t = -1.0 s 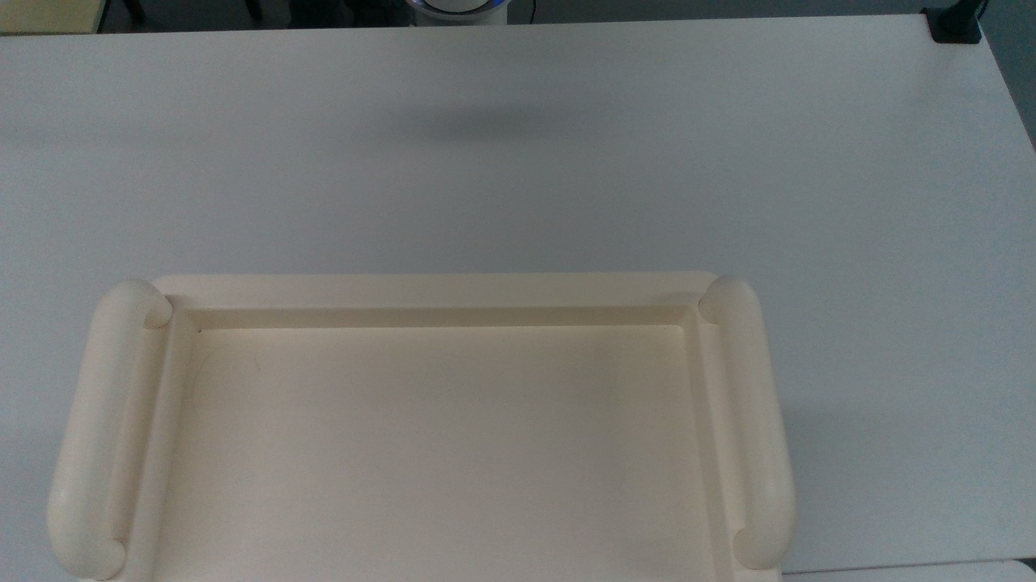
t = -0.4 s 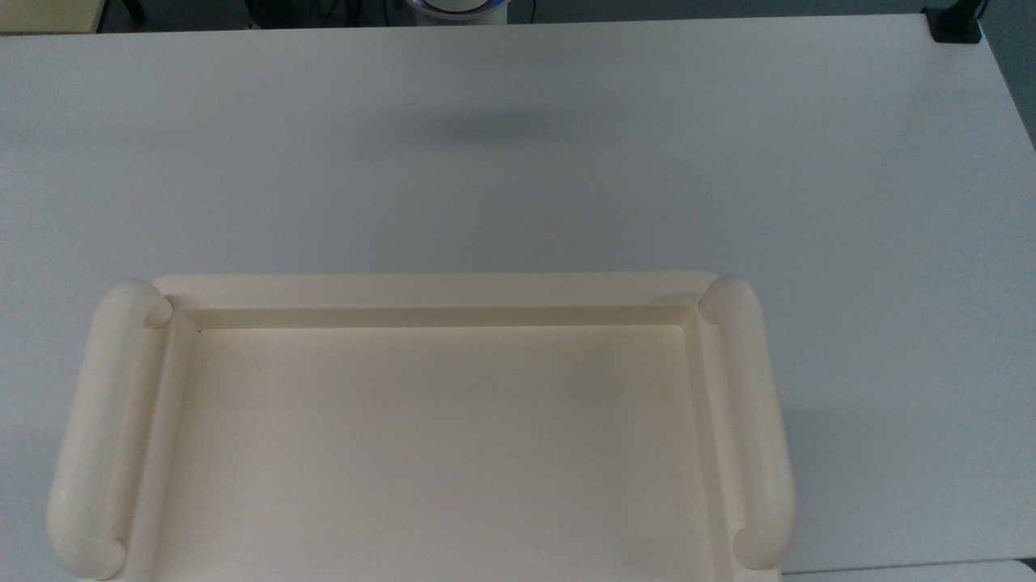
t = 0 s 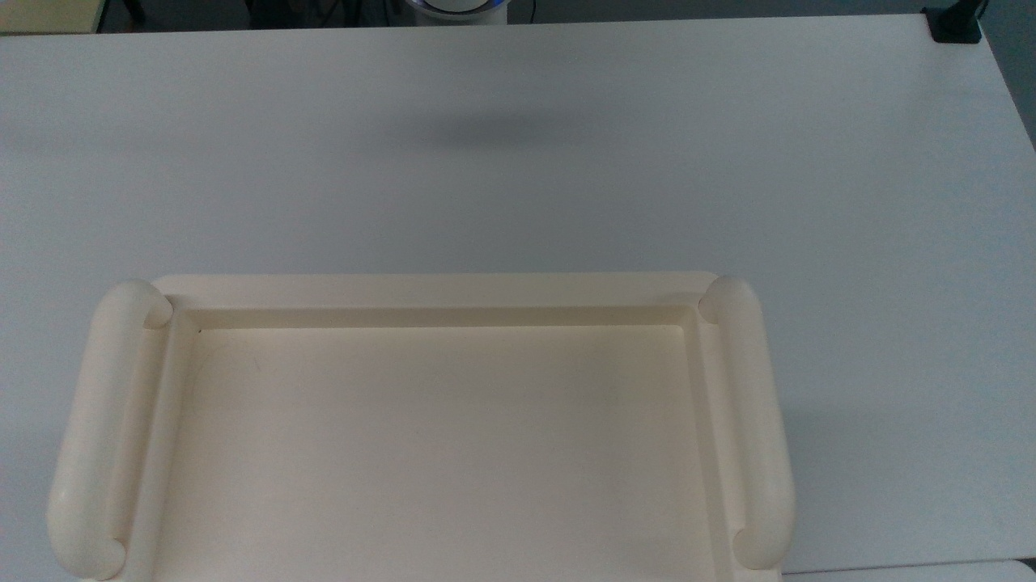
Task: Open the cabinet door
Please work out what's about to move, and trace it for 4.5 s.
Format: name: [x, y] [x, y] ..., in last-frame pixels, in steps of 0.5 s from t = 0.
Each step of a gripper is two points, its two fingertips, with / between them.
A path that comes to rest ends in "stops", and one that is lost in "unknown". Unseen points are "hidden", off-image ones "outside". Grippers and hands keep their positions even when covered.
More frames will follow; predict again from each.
cream cabinet door: hidden hidden hidden hidden hidden hidden hidden [454, 290] [381, 221] [293, 203]
gripper: [306, 11]/[397, 16] [321, 45]/[413, 47] [411, 176]/[510, 169] [518, 260]/[631, 251] [549, 362]/[657, 366] [589, 375]/[628, 377] [608, 337]/[627, 338] [572, 235]/[589, 236] [422, 76]/[478, 81] outside

